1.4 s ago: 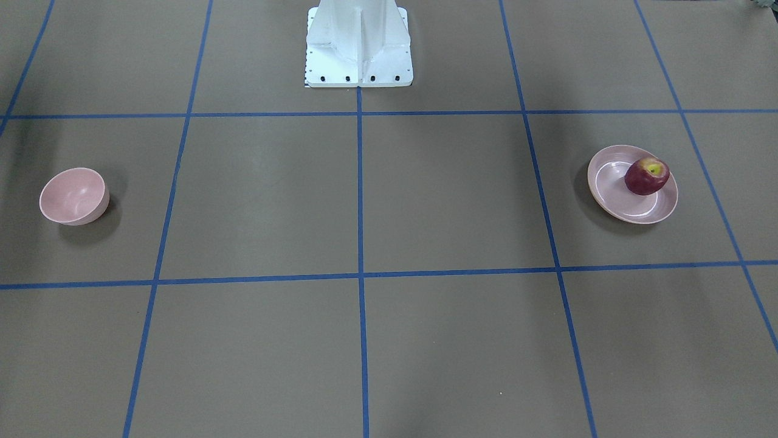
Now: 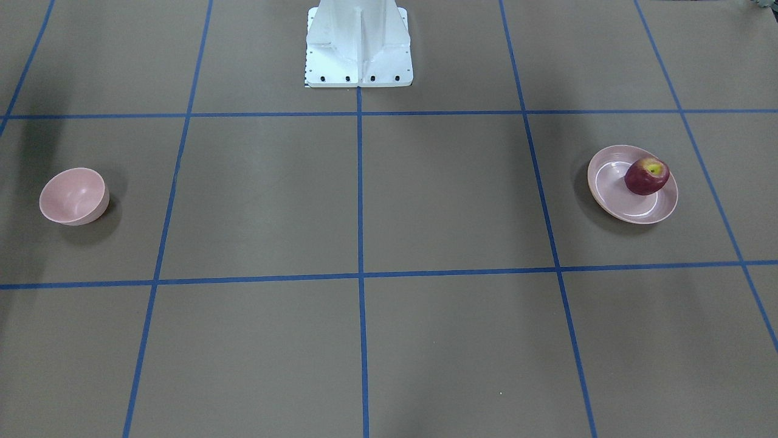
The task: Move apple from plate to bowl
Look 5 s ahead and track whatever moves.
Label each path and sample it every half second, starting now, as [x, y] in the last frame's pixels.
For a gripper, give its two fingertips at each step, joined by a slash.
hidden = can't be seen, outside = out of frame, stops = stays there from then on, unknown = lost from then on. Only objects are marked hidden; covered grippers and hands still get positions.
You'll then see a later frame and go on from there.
small pink bowl: [74, 196] [76, 195] [77, 195] [98, 197] [166, 200] [283, 197] [342, 196] [361, 196] stops
robot's left gripper: outside outside outside outside outside outside outside outside outside outside outside/[770, 154]
robot's right gripper: outside [50, 198]/[9, 205] [61, 198]/[35, 202] [68, 199]/[66, 200] [152, 211]/[150, 211] [278, 202]/[276, 202] [330, 197]/[328, 197] [338, 197]/[335, 197] [349, 205]/[312, 203] [270, 236]/[223, 234] [84, 249]/[25, 257]

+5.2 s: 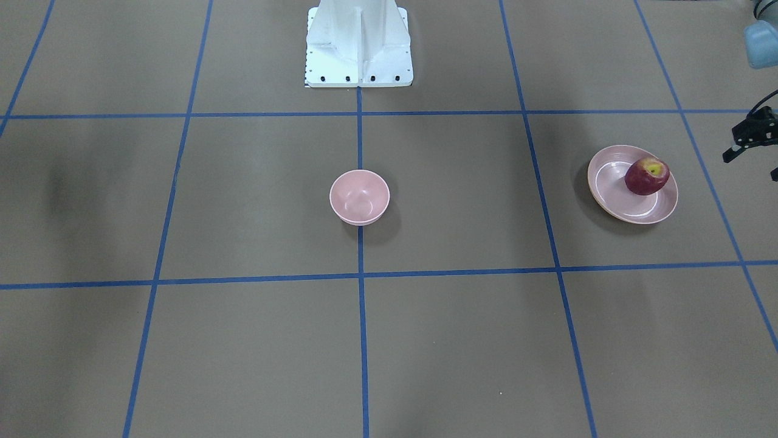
red apple: [647, 176] [647, 176] [647, 176] [647, 176] [647, 176] [647, 176] [642, 176] [603, 173] [529, 170] [455, 166] [422, 176]
robot's left gripper: [775, 177]/[730, 160] [715, 187]/[670, 176] [681, 189]/[638, 178] [677, 184]/[635, 172] [673, 181]/[632, 170] [667, 184]/[628, 173] [658, 184]/[622, 173] [644, 181]/[611, 168] [599, 178]/[564, 167] [478, 168]/[440, 163] [398, 180]/[359, 181]

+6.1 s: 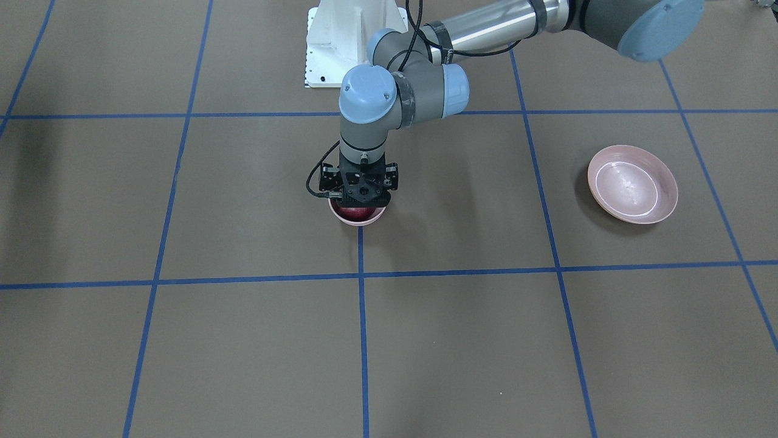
robot's left gripper: [377, 200]/[338, 200] [374, 195]/[332, 194] [394, 183]/[351, 181] [507, 177]/[463, 168] [670, 162]/[622, 150] outside/[759, 144] outside outside stops

